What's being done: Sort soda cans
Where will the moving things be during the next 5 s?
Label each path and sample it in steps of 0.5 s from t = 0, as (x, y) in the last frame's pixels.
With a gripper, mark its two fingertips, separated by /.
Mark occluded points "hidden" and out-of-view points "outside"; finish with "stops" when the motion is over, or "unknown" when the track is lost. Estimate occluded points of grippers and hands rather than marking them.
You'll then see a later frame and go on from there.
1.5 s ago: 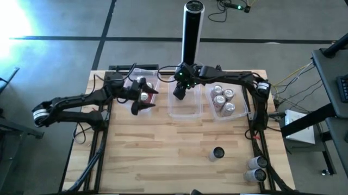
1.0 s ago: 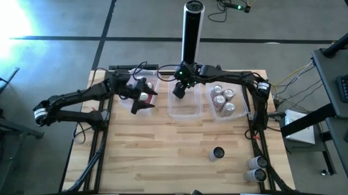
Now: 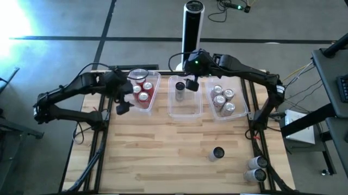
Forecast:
clear plastic bin: (142, 90) (142, 90) (142, 90) (142, 90) (142, 93) (143, 96) stops
red soda can: (141, 83) (141, 83) (141, 83) (141, 83) (141, 86) (141, 90) stops
red soda can: (138, 93) (138, 93) (138, 93) (138, 93) (139, 96) (140, 101) stops
red soda can: (145, 100) (145, 100) (145, 100) (145, 100) (148, 101) (149, 105) stops
left gripper: (132, 98)/(134, 106) (131, 98)/(132, 105) (129, 99)/(130, 105) (130, 100)/(130, 106) (135, 106)/(135, 111) (139, 111)/(139, 115) (141, 109)/(140, 114) (142, 107)/(141, 114) (150, 92)/(147, 99) (157, 83)/(153, 90) (159, 88)/(156, 93)
right gripper: (189, 77)/(200, 81) (192, 86)/(201, 89) (196, 96)/(201, 98) (197, 100)/(202, 101) (197, 100)/(202, 101) (198, 100)/(202, 102) (204, 98)/(208, 100) (210, 96)/(215, 98) (218, 85)/(222, 88) (225, 77)/(229, 79) (228, 75)/(232, 77)

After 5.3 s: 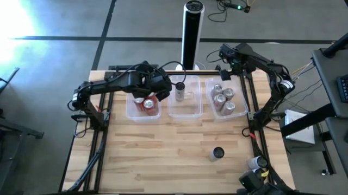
left gripper: (159, 89)/(156, 95) (160, 90)/(157, 95) (162, 87)/(159, 92) (162, 86)/(159, 91) (162, 86)/(159, 92) (162, 86)/(159, 92) (162, 86)/(159, 92) (162, 87)/(159, 92) (164, 85)/(161, 93) (166, 84)/(163, 95) (162, 90)/(163, 101)
right gripper: (229, 75)/(233, 77) (229, 74)/(233, 76) (225, 80)/(228, 83) (221, 94)/(225, 97) (216, 103)/(220, 106) (217, 82)/(220, 85) (223, 79)/(227, 81) (228, 76)/(232, 78) (222, 80)/(226, 83) (212, 96)/(216, 101) (215, 114)/(218, 123)

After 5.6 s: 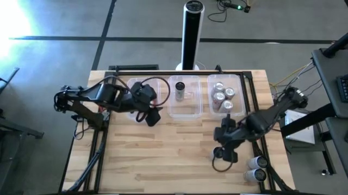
slim white can with black top: (216, 154) (216, 154) (216, 154) (215, 153) (209, 151) (202, 148) (197, 128) (193, 107) (189, 91) (189, 93) (189, 94)
left gripper: (156, 97)/(163, 108) (159, 99)/(165, 112) (162, 99)/(167, 112) (163, 99)/(170, 112) (160, 99)/(167, 112) (158, 98)/(165, 112) (159, 97)/(165, 111) stops
right gripper: (219, 136)/(221, 149) (218, 143)/(221, 157) (216, 146)/(219, 160) (215, 147)/(219, 158) (209, 143)/(213, 155) (203, 140)/(207, 152) (196, 121)/(203, 129) (189, 102)/(198, 106) (184, 86)/(195, 89) (184, 88)/(195, 90) (184, 90)/(195, 92)

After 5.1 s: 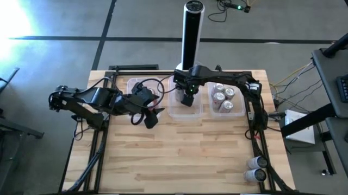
slim white can with black top: (257, 162) (257, 162) (257, 162) (257, 162) (257, 162) (257, 162) (257, 162) (257, 162) (256, 162) (244, 158) (208, 132)
left gripper: (160, 96)/(165, 108) (164, 97)/(169, 109) (168, 98)/(173, 110) (172, 99)/(176, 111) (174, 99)/(177, 112) (175, 100)/(178, 113) (176, 100)/(179, 114) (176, 101)/(180, 114) (176, 101)/(180, 114) (177, 101)/(181, 114) (166, 94)/(170, 107)
right gripper: (184, 90)/(195, 93) (198, 96)/(207, 102) (211, 101)/(219, 111) (225, 107)/(231, 120) (235, 123)/(241, 136) (246, 139)/(251, 151) (254, 152)/(258, 165) (256, 155)/(260, 167) (256, 155)/(259, 167) (245, 151)/(249, 163) (214, 127)/(215, 138)

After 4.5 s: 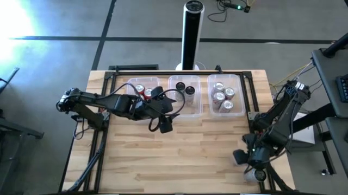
slim white can with black top: (244, 158) (208, 132) (191, 107) (180, 100) (181, 100) (186, 101) (188, 103) (190, 104) (191, 102) (192, 105) (193, 108)
left gripper: (177, 101)/(181, 114) (166, 94)/(170, 107) (152, 85)/(155, 99) (143, 77)/(147, 91) (145, 80)/(149, 93) (145, 79)/(149, 92) (145, 76)/(150, 90) (147, 80)/(151, 93) (149, 83)/(153, 96) (153, 85)/(157, 98) (156, 86)/(160, 99)
right gripper: (245, 151)/(249, 163) (214, 127)/(215, 138) (194, 100)/(198, 111) (181, 93)/(187, 102) (181, 93)/(188, 101) (183, 96)/(192, 101) (184, 98)/(194, 102) (186, 100)/(196, 103) (186, 98)/(197, 102) (187, 102)/(198, 105) (188, 106)/(198, 107)

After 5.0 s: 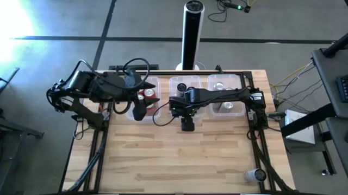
left gripper: (156, 86)/(160, 99) (157, 88)/(161, 102) (157, 88)/(161, 102) (163, 83)/(166, 97) (163, 94)/(164, 111) (162, 105)/(160, 123) (167, 114)/(166, 131) (173, 123)/(171, 139) (175, 123)/(173, 139) (173, 123)/(172, 138) (167, 122)/(166, 137)
right gripper: (188, 106)/(198, 107) (186, 106)/(200, 108) (185, 106)/(200, 108) (183, 103)/(198, 106) (195, 105)/(208, 108) (228, 137)/(238, 146) (241, 151)/(249, 163) (253, 164)/(259, 179) (252, 167)/(258, 182) stops

